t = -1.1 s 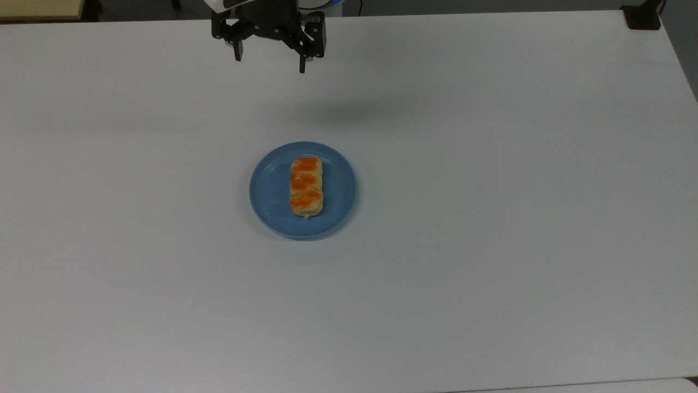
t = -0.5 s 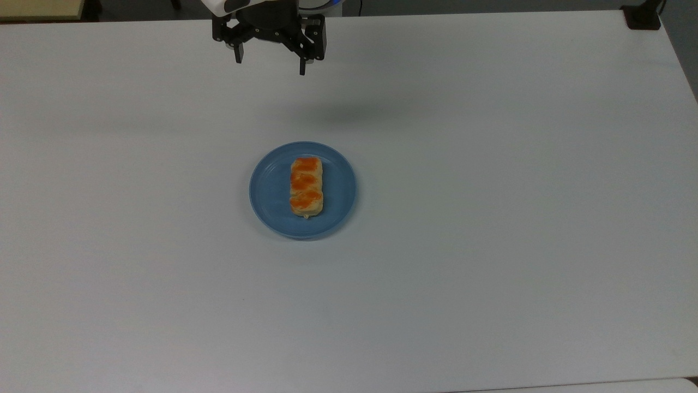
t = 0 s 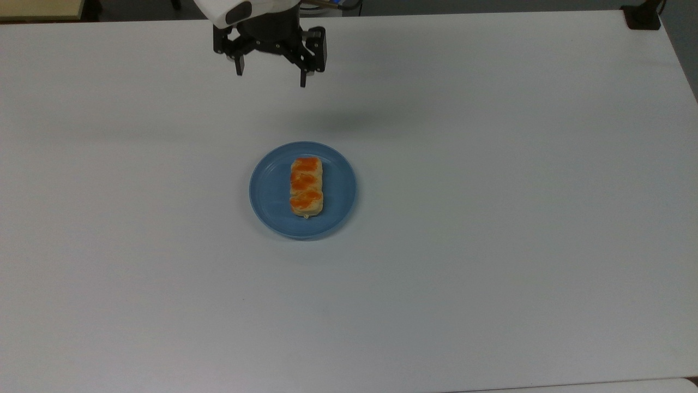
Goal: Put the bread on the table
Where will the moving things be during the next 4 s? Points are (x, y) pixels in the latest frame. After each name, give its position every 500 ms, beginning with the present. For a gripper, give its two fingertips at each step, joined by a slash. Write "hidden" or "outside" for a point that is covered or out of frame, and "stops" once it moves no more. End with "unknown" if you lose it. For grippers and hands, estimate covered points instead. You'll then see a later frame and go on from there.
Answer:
golden bread roll: (306, 187) (306, 187) (306, 187) (311, 186) (330, 156) (381, 105) (407, 97) stops
gripper: (244, 72)/(300, 82) (244, 138)/(296, 147) (278, 183)/(325, 191) (297, 191)/(335, 197) (306, 165)/(321, 167) (378, 103)/(395, 102) (402, 108)/(420, 107) (392, 106)/(436, 105) (309, 64)/(363, 71)

